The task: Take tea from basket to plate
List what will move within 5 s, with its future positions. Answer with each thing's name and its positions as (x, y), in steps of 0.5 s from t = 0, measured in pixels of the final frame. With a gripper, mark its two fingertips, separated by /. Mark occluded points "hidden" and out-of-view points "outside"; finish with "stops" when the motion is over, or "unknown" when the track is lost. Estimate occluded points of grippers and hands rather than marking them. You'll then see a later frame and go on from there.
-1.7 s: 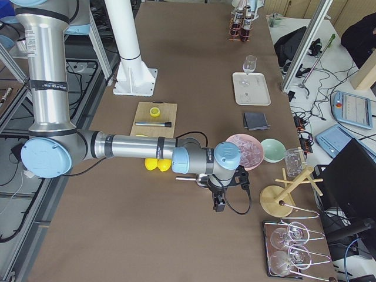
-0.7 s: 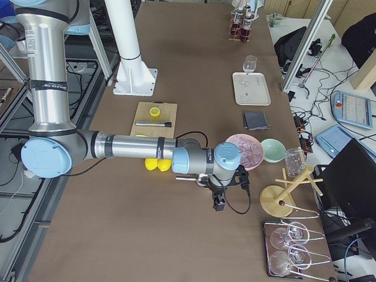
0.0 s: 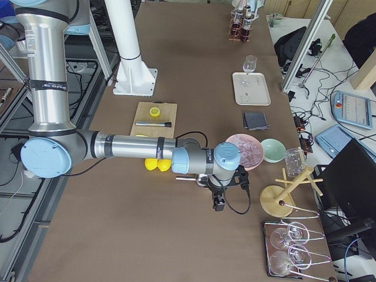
robot's left gripper: outside/(206, 4) (206, 2)/(214, 6) outside outside outside outside outside outside outside outside outside

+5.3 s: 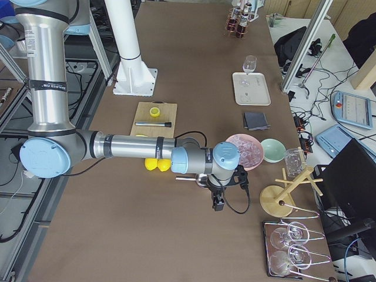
copper wire basket: (237, 23) (225, 21) (214, 19) (204, 26) (195, 37) (186, 49) (192, 54) (191, 61) (188, 69) (185, 73) (184, 73)
tea bottle with white cap: (243, 23) (232, 21) (221, 19) (211, 26) (203, 39) (194, 51) (200, 57) (199, 65) (197, 74) (193, 79) hidden
robot's left gripper: outside outside outside outside (195, 13)/(198, 14) (188, 17)/(191, 17) (190, 23)/(193, 24) (188, 35)/(191, 36) (189, 44)/(192, 45) (186, 48)/(190, 49) (185, 48)/(189, 49)
robot's right gripper: (210, 186)/(215, 206) (210, 186)/(215, 206) (212, 183)/(217, 203) (217, 178)/(226, 197) (217, 159)/(228, 176) (217, 140)/(232, 153) (227, 121)/(245, 129) (227, 114)/(245, 118) (227, 103)/(244, 103) (217, 84)/(233, 87) (211, 69)/(226, 75)

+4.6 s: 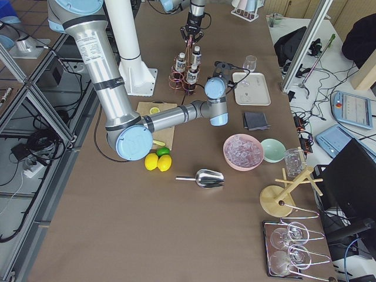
tea bottle with white cap: (192, 80) hidden hidden hidden (192, 80) (192, 80) (192, 80) (192, 79) (193, 78) (200, 70) (210, 61)
robot's right gripper: (215, 79)/(231, 83) (208, 66)/(223, 72) (196, 56)/(210, 63) (187, 59)/(201, 64) (183, 65)/(197, 69) (184, 67)/(197, 70) (188, 65)/(200, 68) (191, 66)/(199, 68) (194, 64)/(200, 66) (199, 55)/(205, 56) (212, 42)/(218, 44)

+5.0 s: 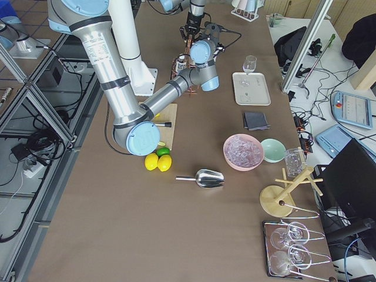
copper wire basket: (185, 73) (187, 71) (192, 65) (202, 56) (210, 46) (214, 36) (223, 31) (234, 28) (237, 26) (241, 24) (244, 23)
tea bottle with white cap: (210, 61) (240, 65) (256, 70) (254, 78) (252, 86) stops
robot's left gripper: (185, 48)/(188, 49) (185, 47)/(189, 48) (192, 39)/(195, 40) (198, 28)/(202, 29) (209, 16)/(213, 17) (216, 8)/(219, 8) (226, 1)/(229, 2) (236, 1)/(238, 2) outside outside outside
robot's right gripper: (213, 42)/(219, 44) (239, 41)/(245, 43) (267, 54)/(273, 57) (263, 65)/(267, 68) (254, 72)/(259, 74) (253, 72)/(257, 75) (250, 70)/(258, 75) (249, 68)/(260, 75) (251, 66)/(264, 73) (253, 76)/(265, 86) (247, 98)/(256, 113)

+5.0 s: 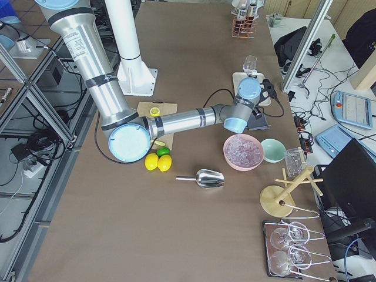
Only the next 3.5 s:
robot's right gripper: (247, 100)/(255, 115) (242, 133)/(248, 151) (230, 162)/(231, 181) (209, 184)/(207, 204) (201, 192)/(198, 212) (203, 191)/(200, 211) (207, 189)/(206, 209) (207, 190)/(206, 210)

